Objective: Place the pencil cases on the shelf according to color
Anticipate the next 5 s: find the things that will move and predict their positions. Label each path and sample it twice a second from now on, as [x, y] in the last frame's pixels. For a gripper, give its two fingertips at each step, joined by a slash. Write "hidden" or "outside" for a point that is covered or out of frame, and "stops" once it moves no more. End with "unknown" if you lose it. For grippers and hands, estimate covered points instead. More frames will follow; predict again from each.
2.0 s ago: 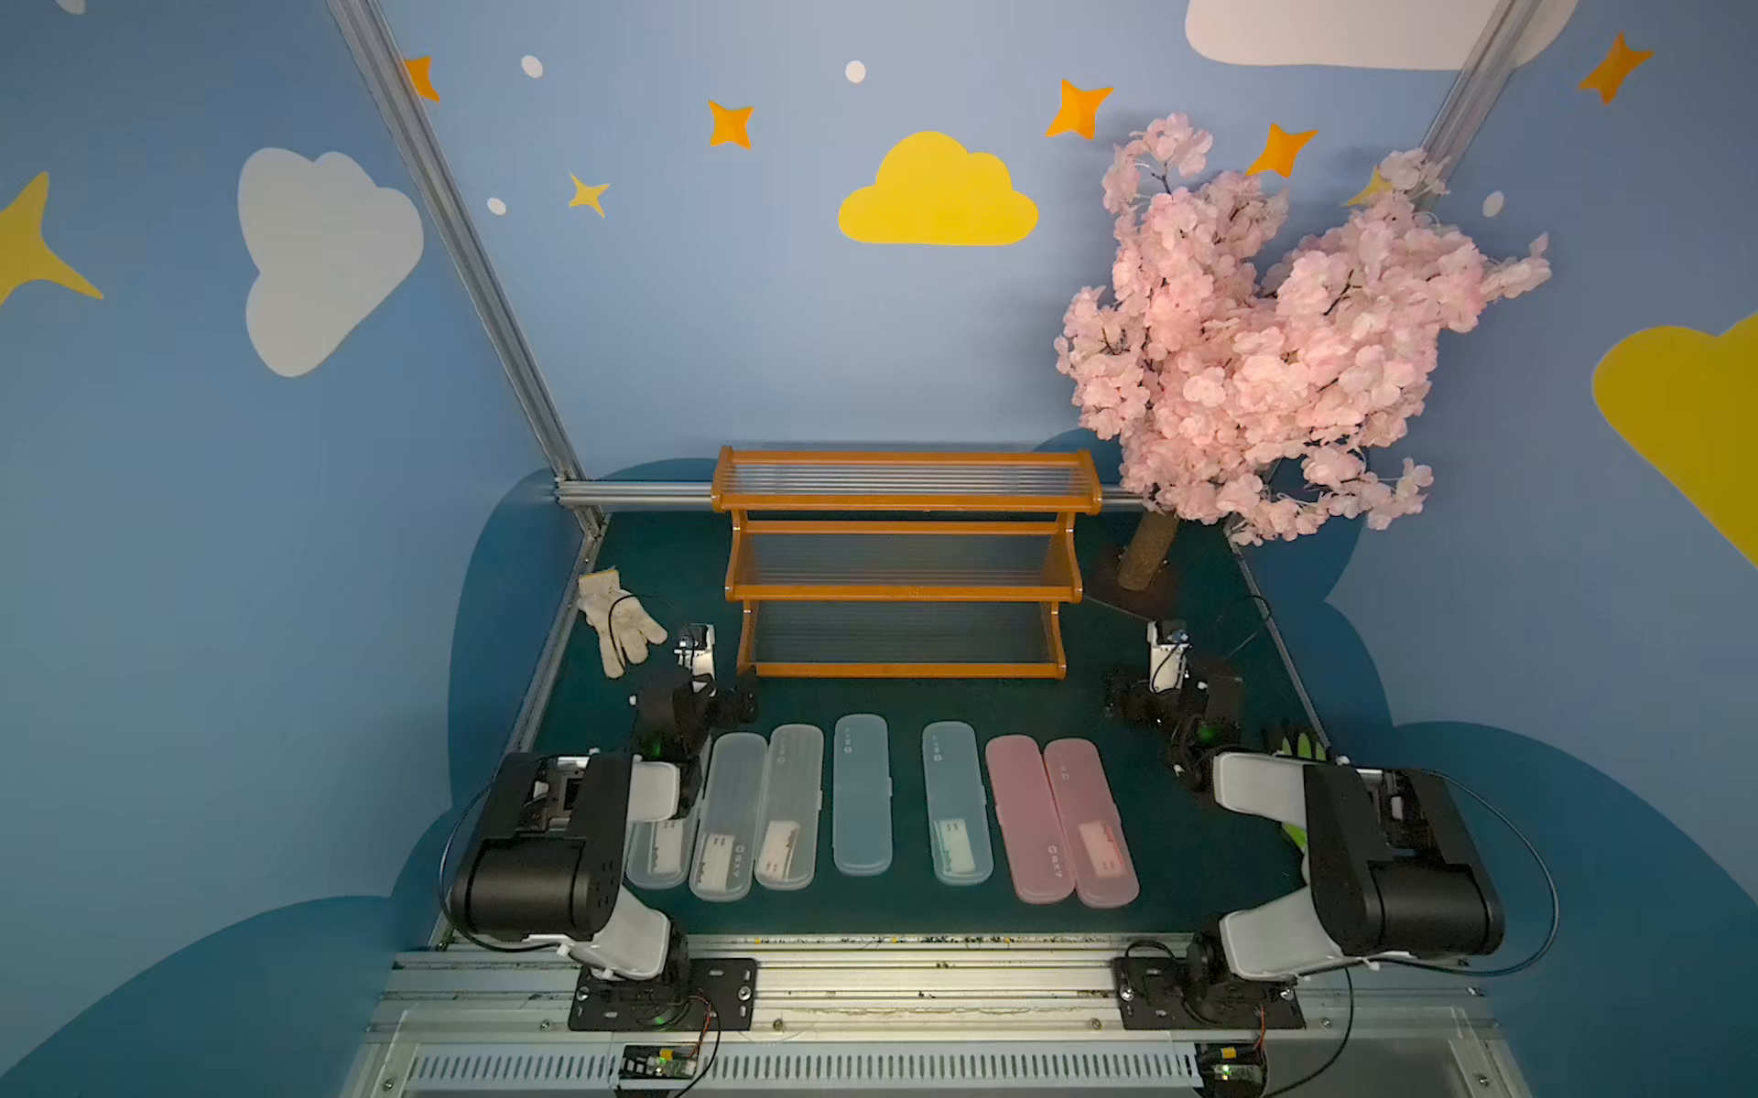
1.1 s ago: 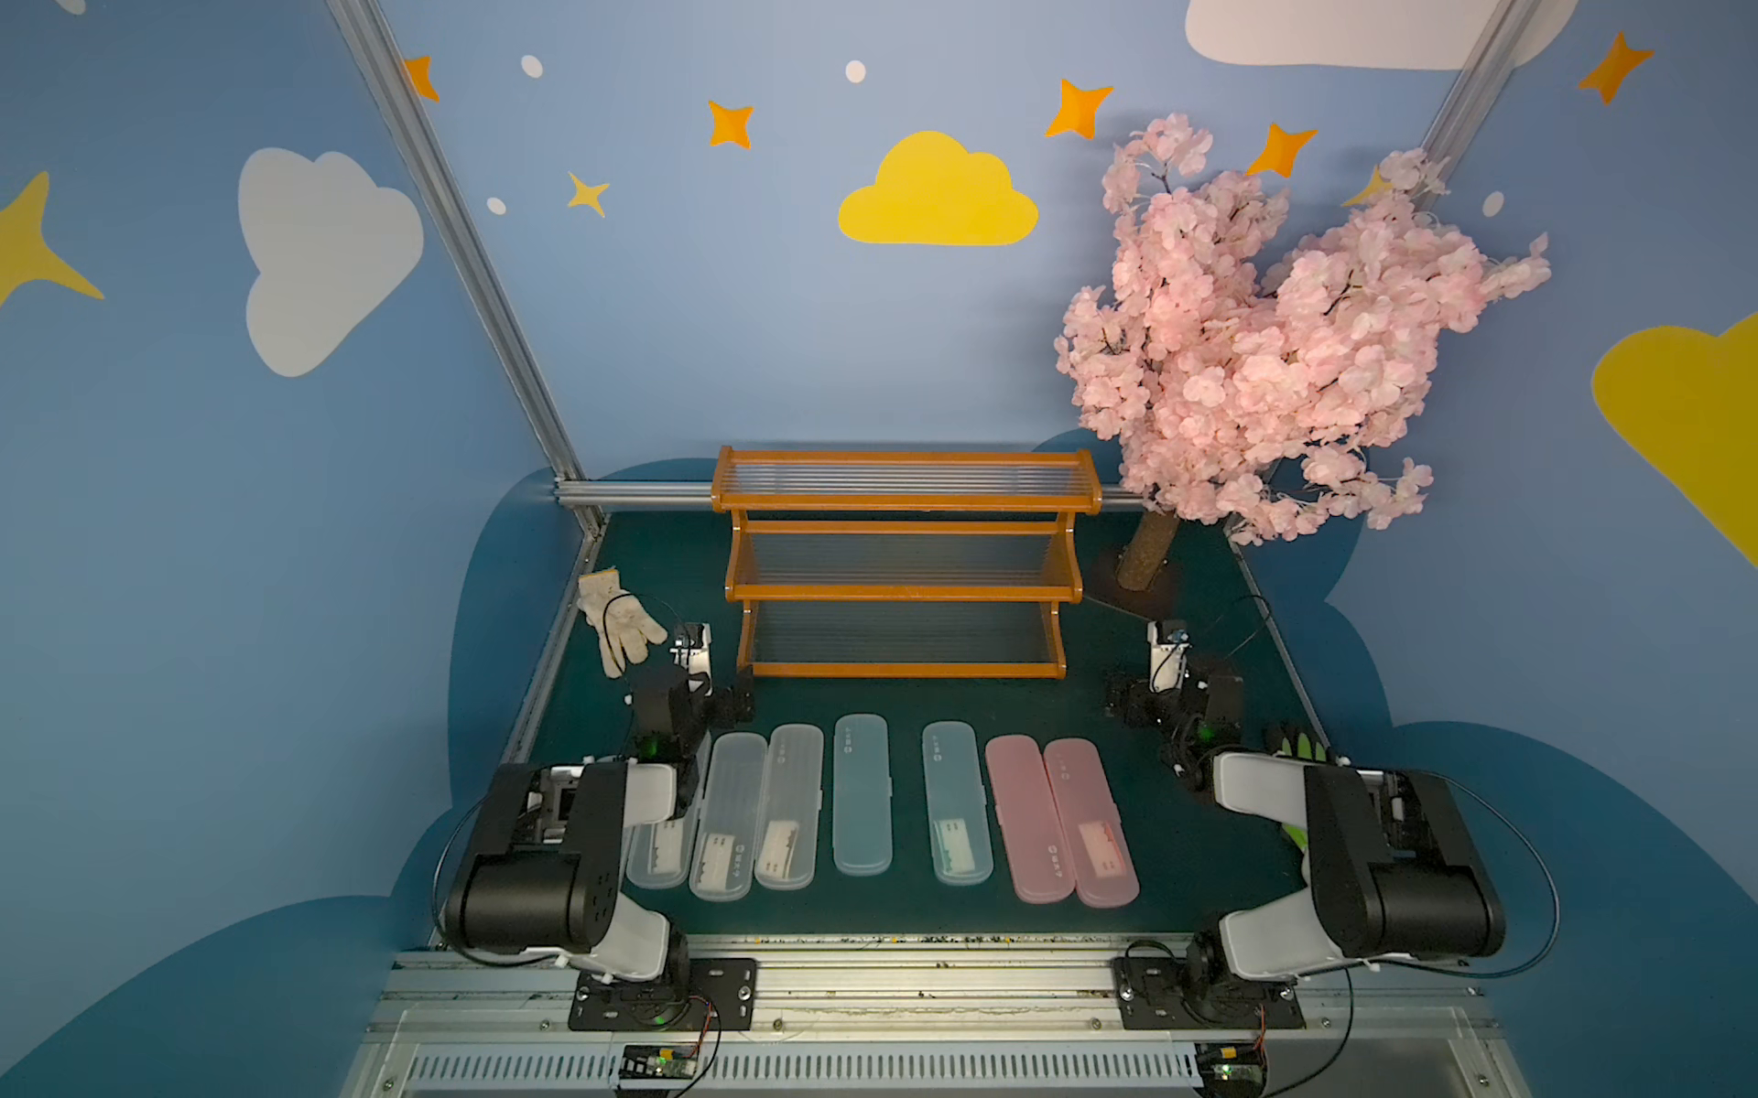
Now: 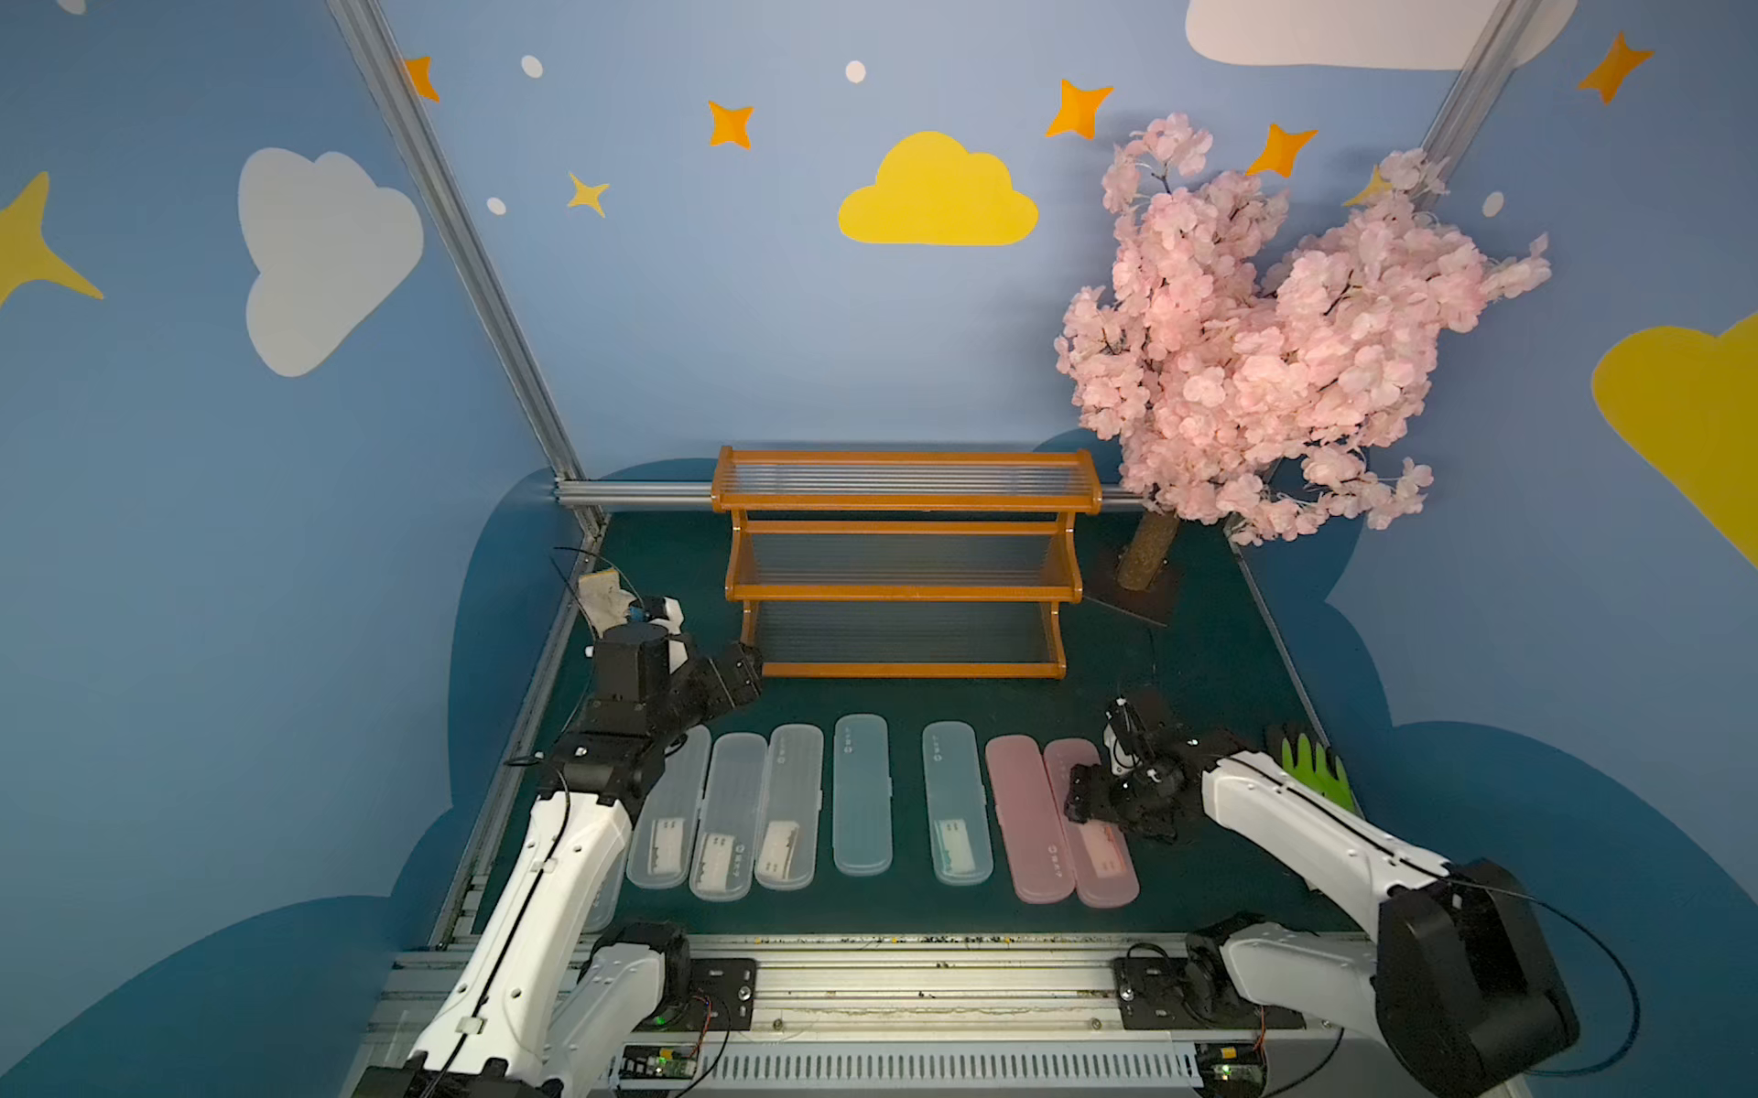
pink pencil case with label: [1090, 821] [1093, 807] [1096, 802] [1088, 786] [1088, 785] [1088, 785] [1092, 785] [1084, 743] [1052, 665] [1028, 551] [1025, 474]
robot's left gripper: [697, 678]/[759, 653] [705, 686]/[767, 663] [711, 689]/[774, 668] [717, 690]/[779, 670] [721, 692]/[783, 673] [723, 692]/[784, 673] [724, 659]/[785, 640] [735, 524]/[798, 508] [758, 569]/[817, 558] [740, 571]/[803, 564] [742, 569]/[805, 562]
robot's right gripper: [1068, 807]/[1126, 820] [1068, 794]/[1131, 806] [1063, 791]/[1130, 801] [1061, 785]/[1122, 793] [1069, 787]/[1139, 798] [1069, 826]/[1139, 837] [1068, 830]/[1124, 838] [1068, 799]/[1126, 802] [1031, 733]/[1088, 727] [1006, 599]/[1064, 598] [996, 515]/[1051, 514]

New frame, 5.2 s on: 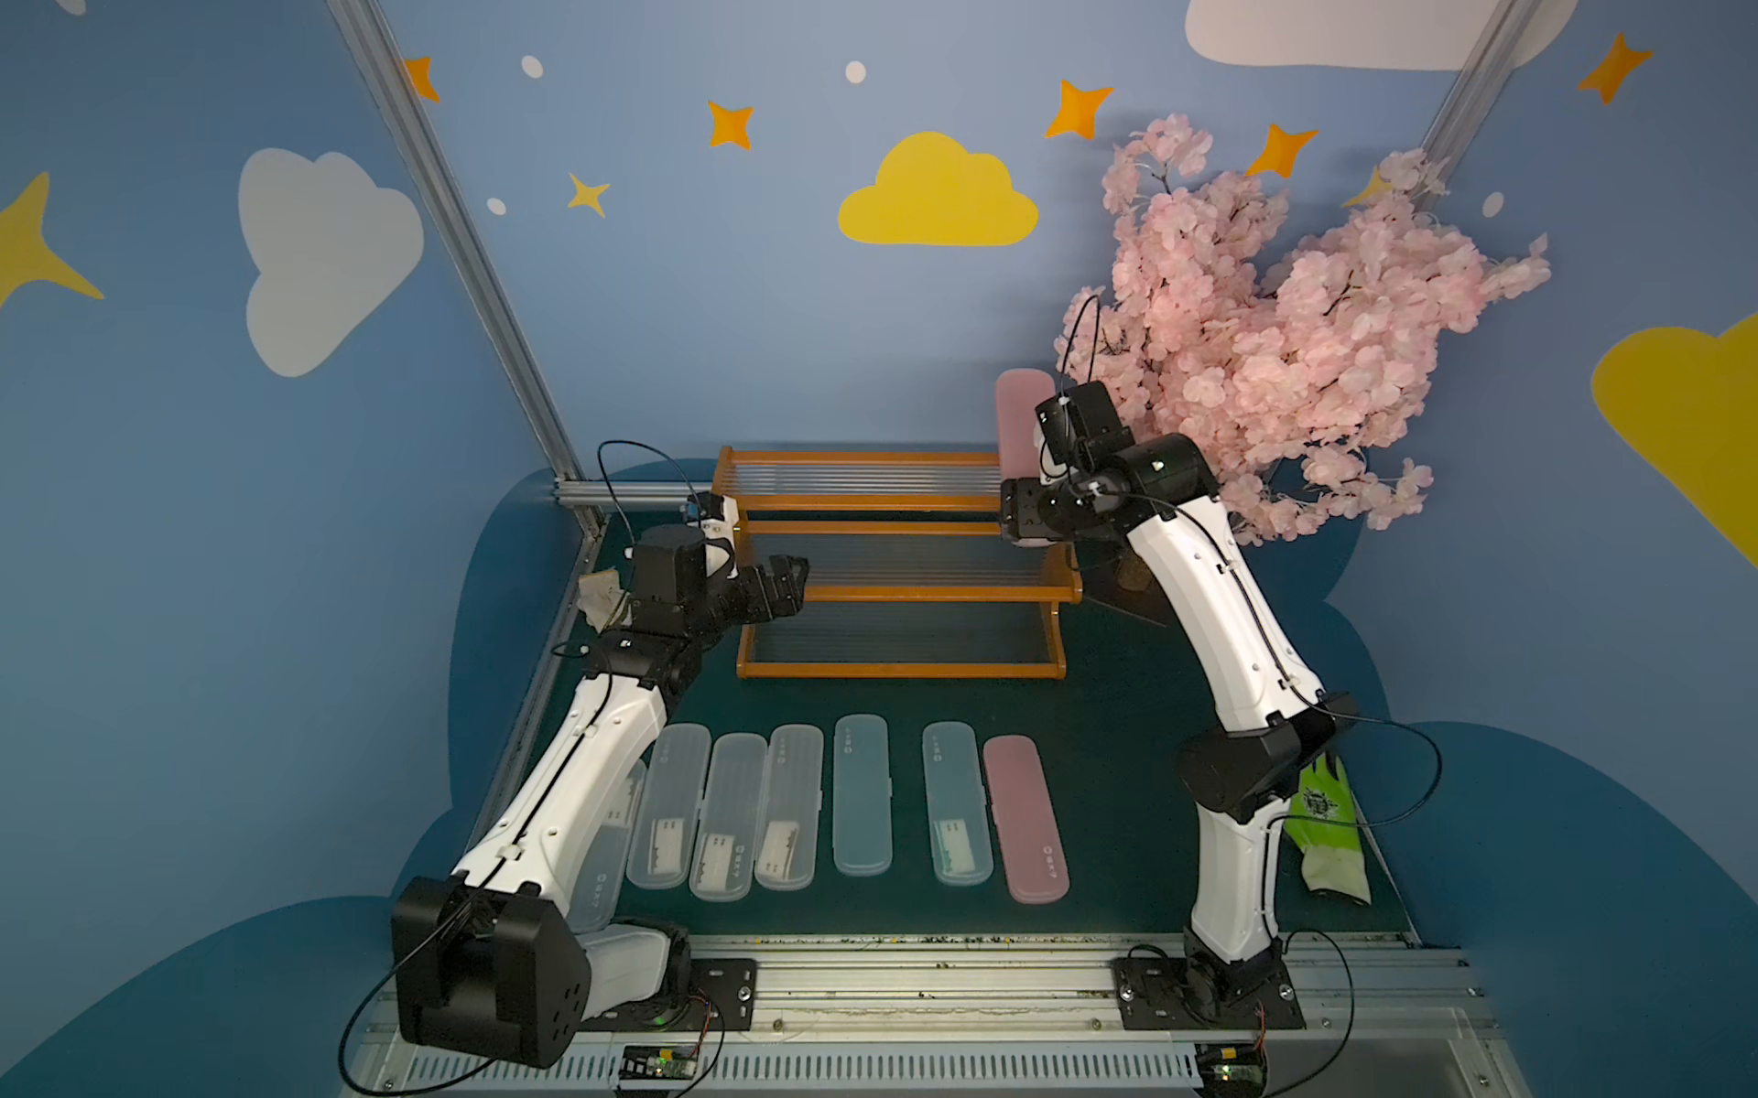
plain pink pencil case: [1027, 818] [1027, 818] [1027, 818] [1027, 818] [1027, 818] [1027, 818] [1027, 818] [1027, 818] [1034, 818] [1040, 799] [1013, 713]
robot's left gripper: [743, 569]/[805, 562] [746, 569]/[807, 562] [746, 570]/[807, 562] [745, 570]/[806, 563] [781, 585]/[844, 590] [775, 584]/[844, 596] [772, 586]/[841, 598] [772, 586]/[841, 598] [774, 586]/[843, 599] [766, 587]/[837, 599] [756, 518]/[827, 521]
robot's right gripper: [1001, 517]/[1057, 516] [1004, 522]/[1061, 523] [1003, 510]/[1061, 514] [1006, 490]/[1076, 494] [1055, 620]/[1126, 615] [1046, 775]/[1110, 774] [1007, 847]/[1075, 843] [1001, 870]/[1069, 858] [1009, 874]/[1071, 865] [1031, 859]/[1087, 851] [997, 770]/[1054, 762]

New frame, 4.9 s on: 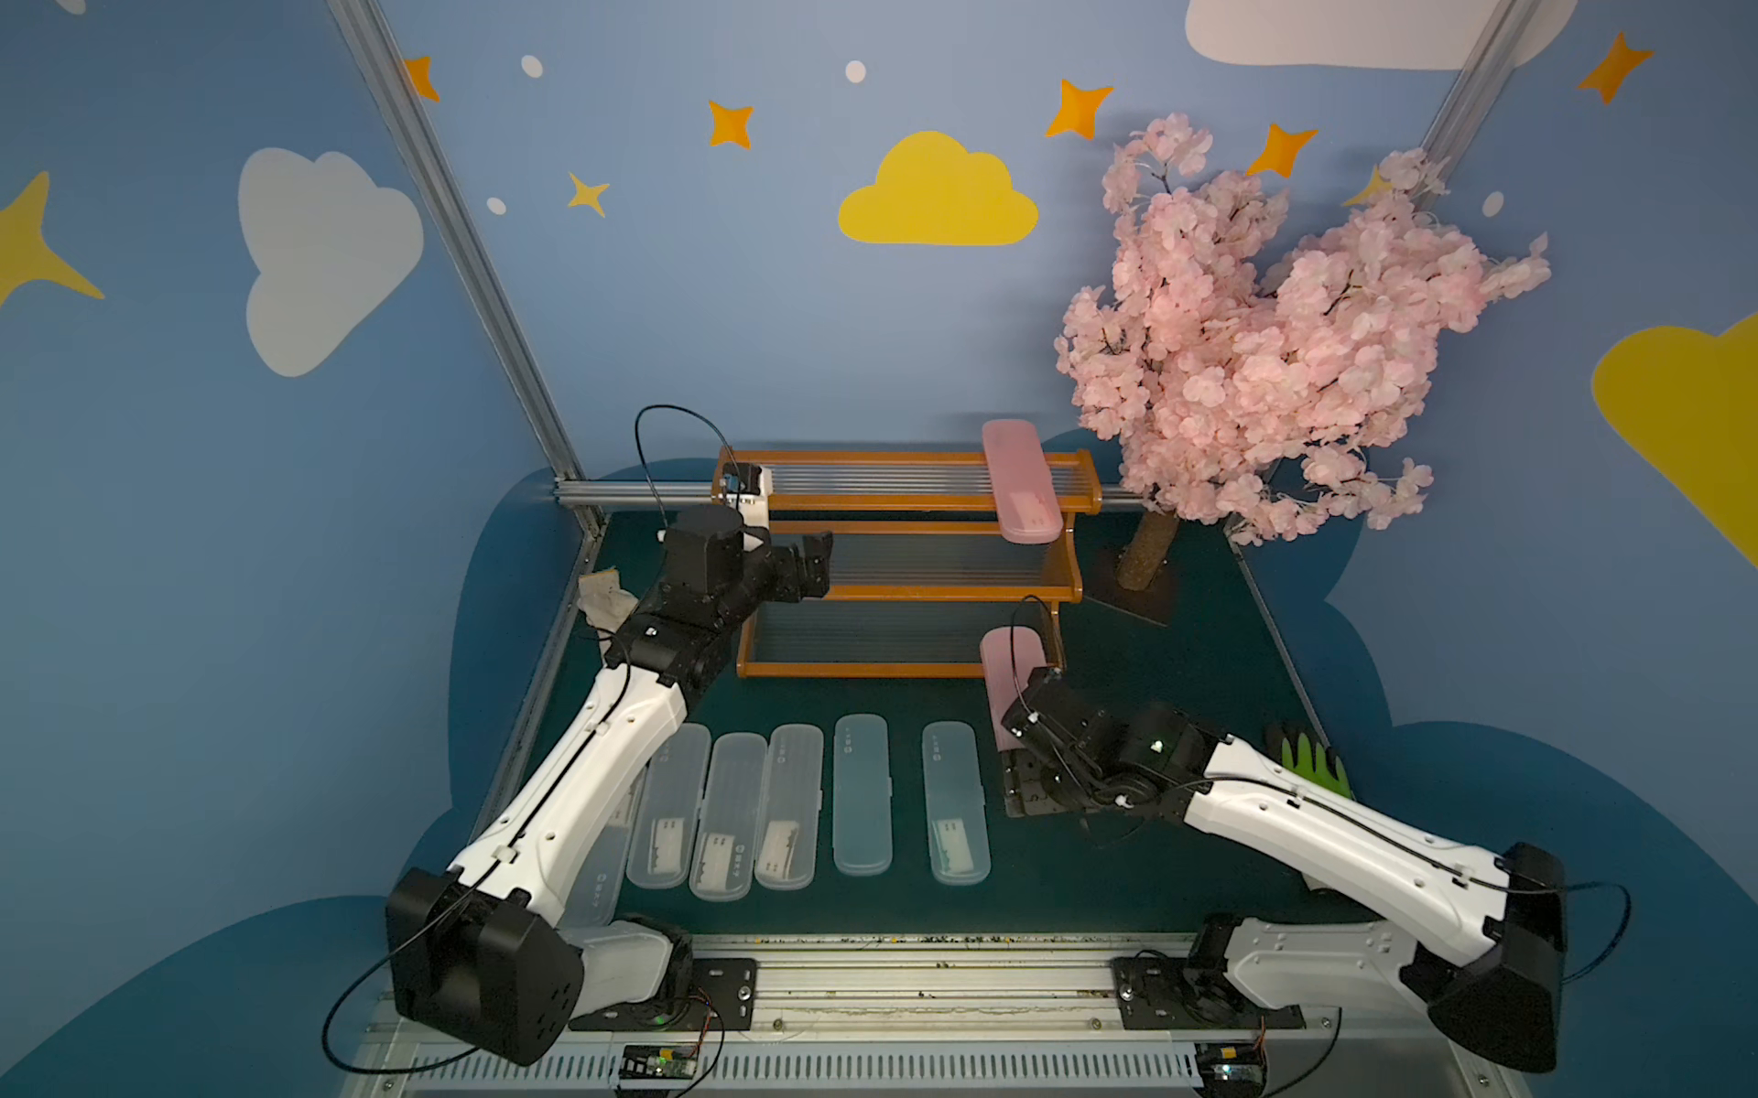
plain pink pencil case: [1025, 722] [966, 679] [929, 594] [901, 494] [923, 466] [928, 463] [928, 478] stops
robot's left gripper: [756, 532]/[828, 536] [756, 560]/[821, 558] [752, 556]/[818, 554] [755, 557]/[820, 555] [765, 558]/[830, 557] [775, 562]/[838, 562] [775, 563]/[838, 563] [792, 561]/[854, 568] [810, 572]/[871, 581] [861, 600]/[919, 615] [862, 606]/[926, 625]
robot's right gripper: [1003, 781]/[1061, 775] [956, 745]/[1012, 732] [893, 676]/[946, 659] [880, 557]/[935, 547] [901, 519]/[955, 516] [898, 510]/[960, 510] [892, 512]/[955, 512] [918, 484]/[988, 481] [963, 657]/[1030, 644] [957, 781]/[1023, 777] [918, 826]/[984, 813]

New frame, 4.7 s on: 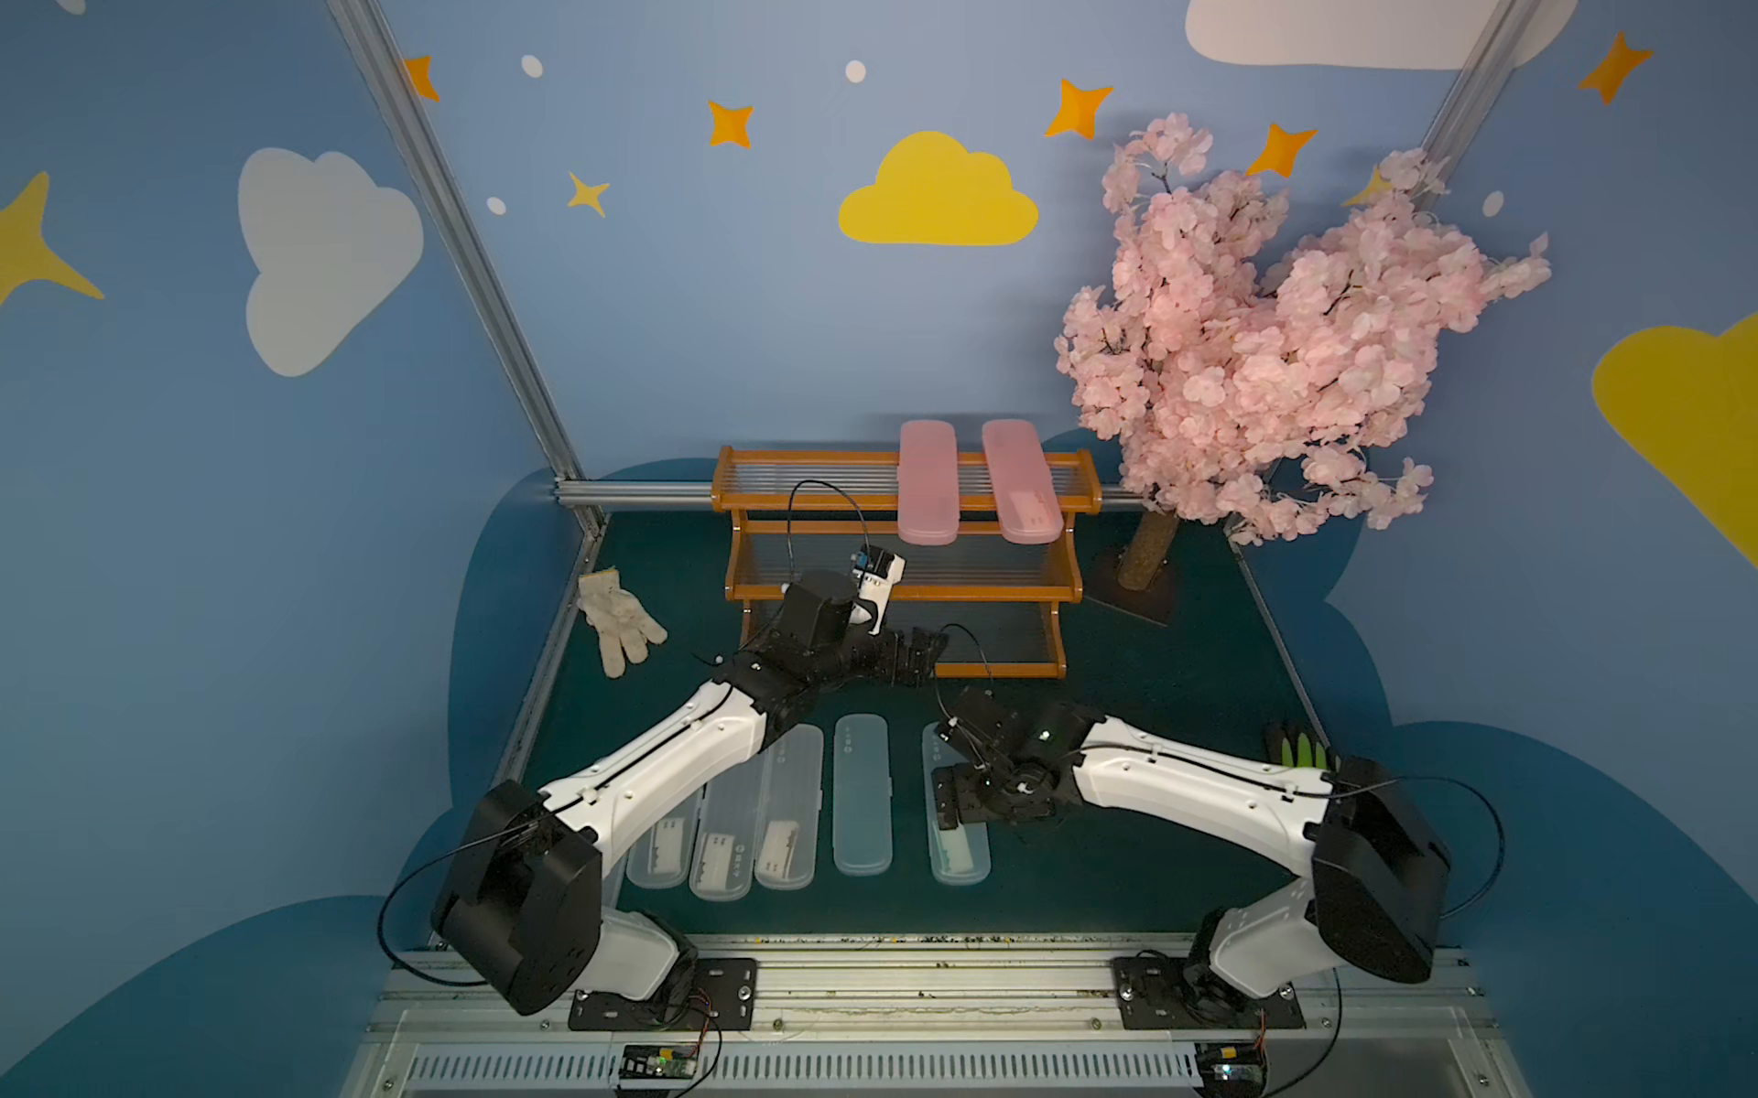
blue pencil case with label: [956, 802] [956, 802] [967, 802] [967, 802] [980, 781] [1002, 737] [996, 665] [978, 612] [968, 595] stops
robot's left gripper: [888, 615]/[946, 635] [847, 598]/[912, 616] [793, 581]/[859, 586] [783, 579]/[850, 582] [771, 571]/[840, 573] [752, 638]/[822, 634] [779, 668]/[847, 666] [776, 651]/[843, 645] [780, 652]/[845, 647] [779, 663]/[843, 657] [763, 668]/[828, 660]
robot's right gripper: [941, 808]/[1007, 802] [921, 836]/[987, 821] [951, 855]/[1019, 840] [953, 870]/[1010, 855] [970, 852]/[1023, 837] [991, 818]/[1048, 805] [974, 723]/[1029, 720] [956, 669]/[1008, 669] [940, 637]/[993, 640] [929, 639]/[991, 646] [938, 660]/[1001, 666]

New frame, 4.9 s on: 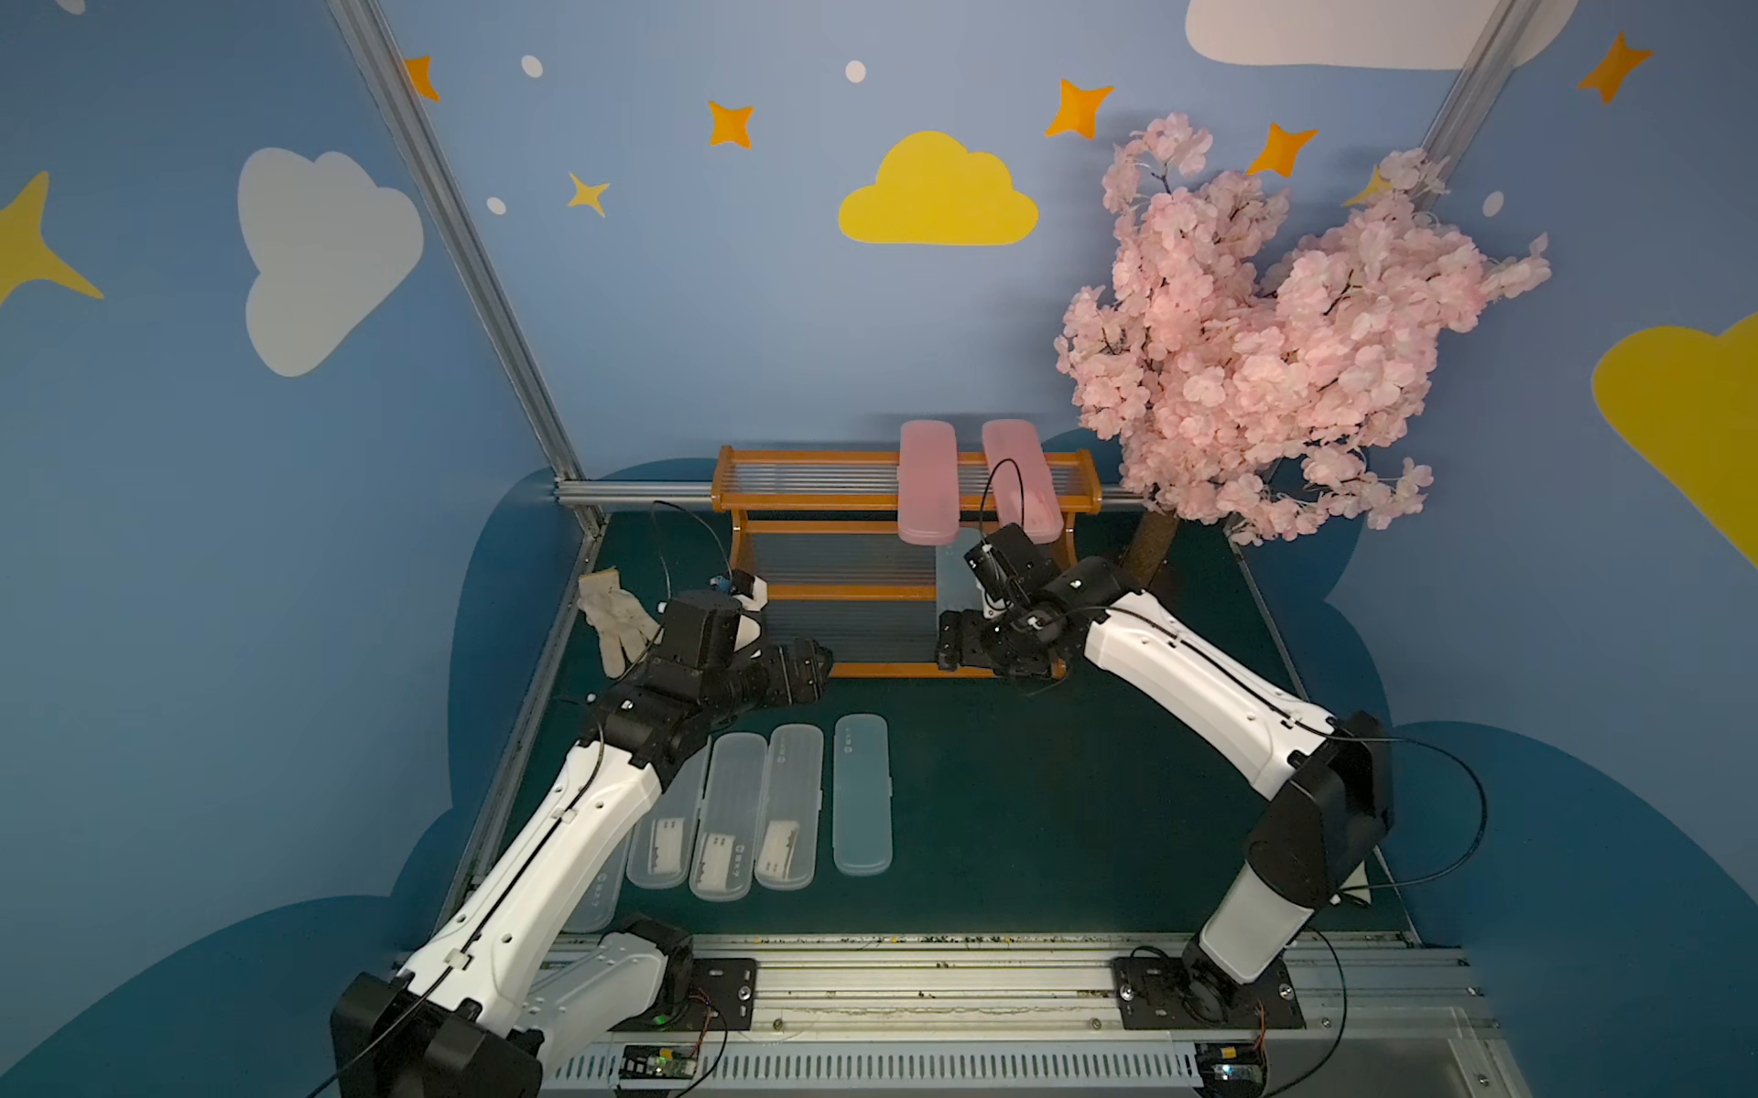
robot's left gripper: [766, 664]/[830, 656] [751, 689]/[817, 680] [751, 694]/[817, 685] [752, 707]/[817, 696] [756, 719]/[820, 706] [740, 713]/[803, 694] [693, 719]/[754, 687] stops
robot's right gripper: [937, 656]/[999, 662] [949, 693]/[1003, 696] [954, 679]/[988, 680] [954, 656]/[984, 657] [942, 655]/[994, 655] [927, 743]/[992, 738] [842, 821]/[906, 806] [837, 833]/[902, 816] [887, 838]/[951, 817] [885, 859]/[948, 832] [883, 868]/[941, 840]

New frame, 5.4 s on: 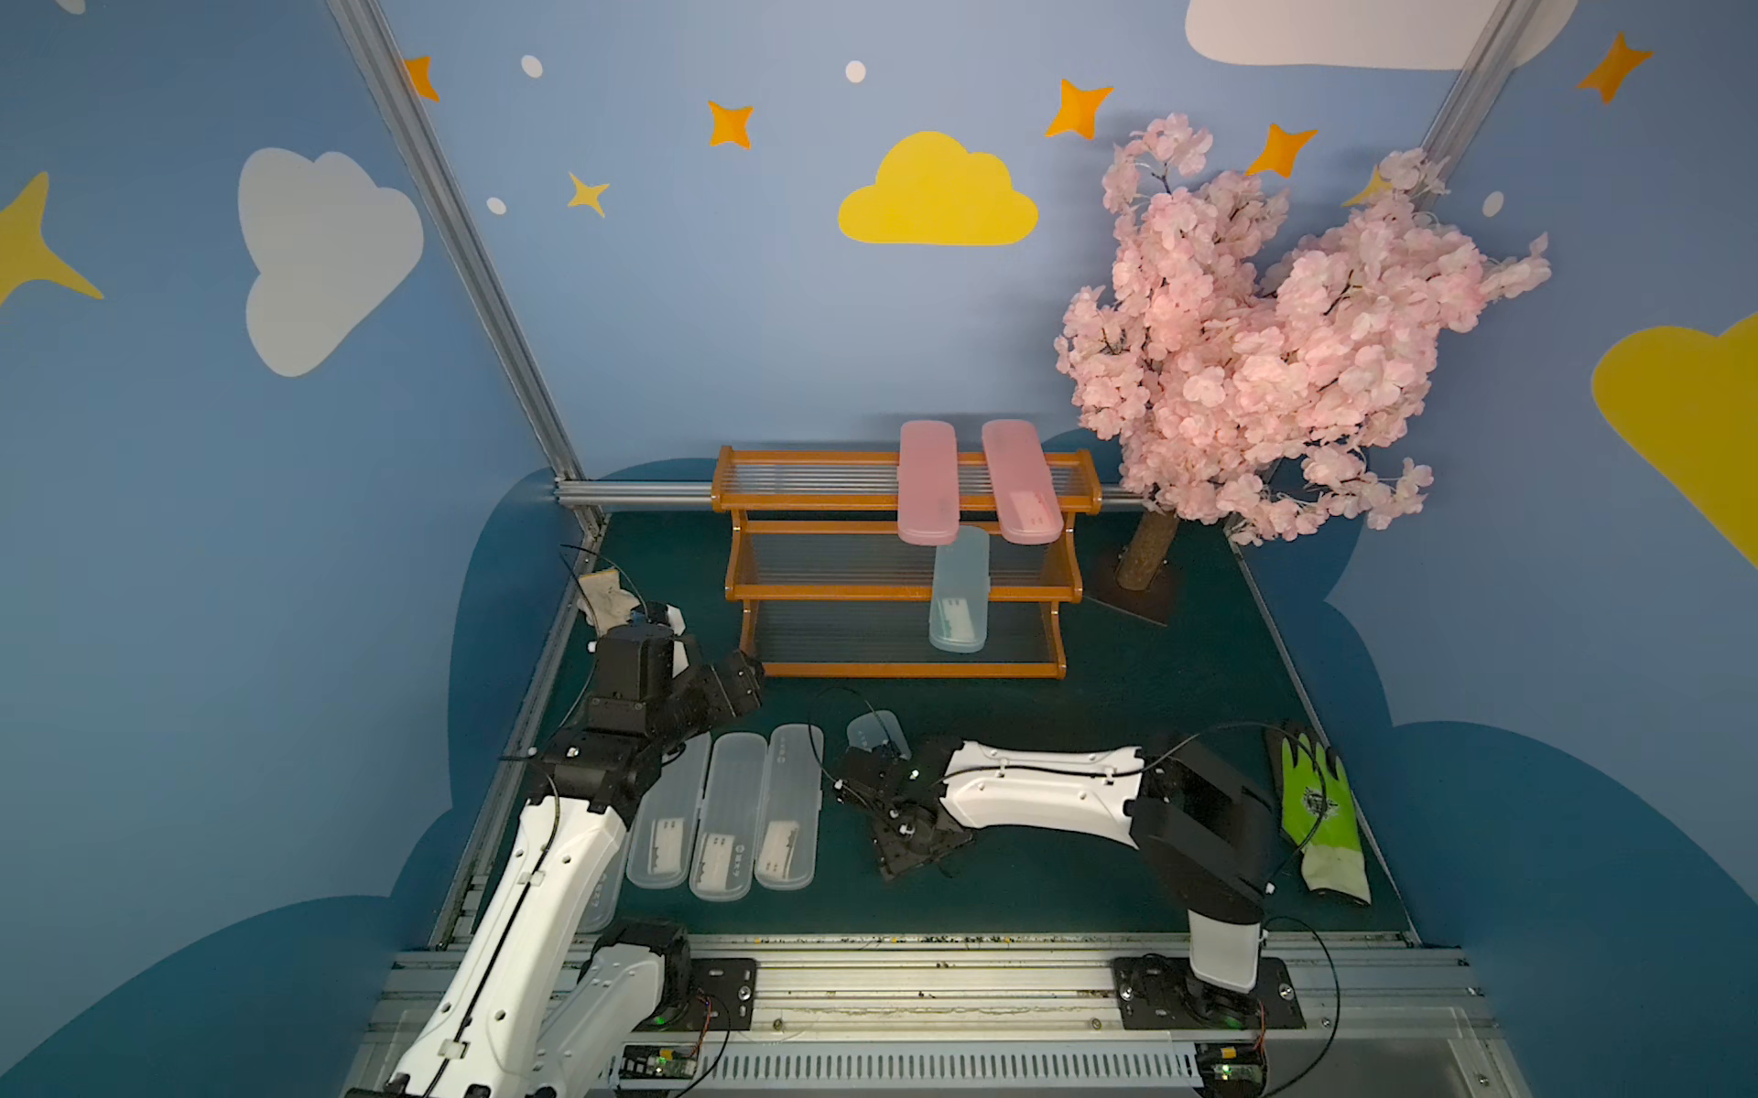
plain blue pencil case: [896, 791] [871, 717] [846, 643] [838, 613] [836, 594] [835, 590] [835, 595] [837, 620] [839, 644] [839, 659] [835, 659]
robot's left gripper: [695, 694]/[759, 668] [676, 647]/[744, 625] [667, 654]/[737, 634] [672, 656]/[741, 636] [676, 657]/[745, 637] [666, 661]/[733, 637] [641, 688]/[705, 649] [615, 768]/[669, 710] [621, 774]/[675, 716] stops
robot's right gripper: [893, 858]/[941, 836] [875, 792]/[928, 772] [826, 707]/[878, 697] [817, 650]/[869, 647] [809, 639]/[866, 639] [791, 650]/[858, 645] [804, 695]/[874, 681] [823, 732]/[892, 711] [844, 758]/[908, 733] [828, 745]/[890, 725] [808, 726]/[869, 710]

